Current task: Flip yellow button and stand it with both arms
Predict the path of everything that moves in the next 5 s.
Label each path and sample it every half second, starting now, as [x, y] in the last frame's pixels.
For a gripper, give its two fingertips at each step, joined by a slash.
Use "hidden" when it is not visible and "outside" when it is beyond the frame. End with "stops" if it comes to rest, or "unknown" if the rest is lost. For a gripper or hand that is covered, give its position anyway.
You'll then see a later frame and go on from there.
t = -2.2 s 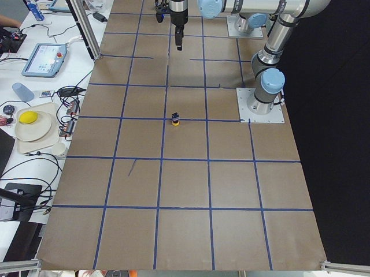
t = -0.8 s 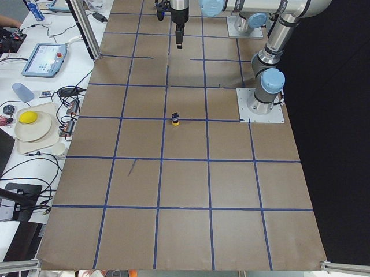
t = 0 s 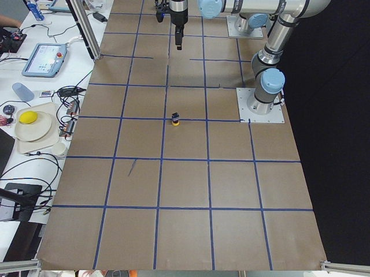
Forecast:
yellow push button with black body: [176, 119] [176, 119] [176, 119] [176, 119] [176, 119] [176, 119] [176, 119] [176, 119] [176, 118] [170, 104] [164, 77]
robot's left gripper: [180, 50]/[181, 38] [179, 51]/[181, 40] [178, 54]/[179, 42] [174, 68]/[173, 55] [164, 98]/[161, 85] [167, 118]/[164, 104] [175, 123]/[171, 110] [178, 124]/[173, 112] [179, 120]/[177, 115] [173, 111]/[171, 107] [165, 75]/[161, 71]

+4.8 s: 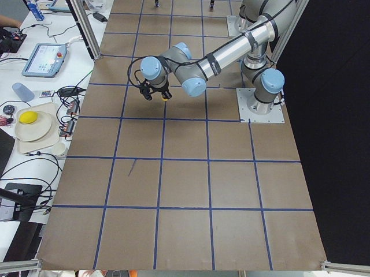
yellow push button with black body: [166, 96] [162, 58] [158, 20] hidden hidden hidden hidden hidden hidden hidden hidden
robot's left gripper: [168, 95]/[165, 90] [162, 54]/[158, 49] [160, 19]/[155, 16] outside outside outside outside outside outside outside [179, 3]/outside

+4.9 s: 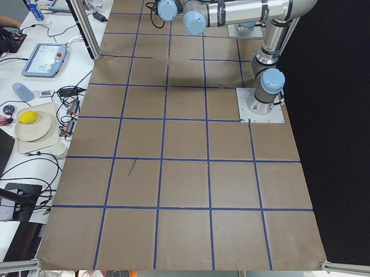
robot's left gripper: outside [175, 32]/[163, 19] [172, 57]/[167, 44] [176, 53]/[176, 41] [180, 57]/[180, 46] stops
robot's right gripper: outside outside [179, 3]/[178, 2] outside outside outside outside outside outside outside outside

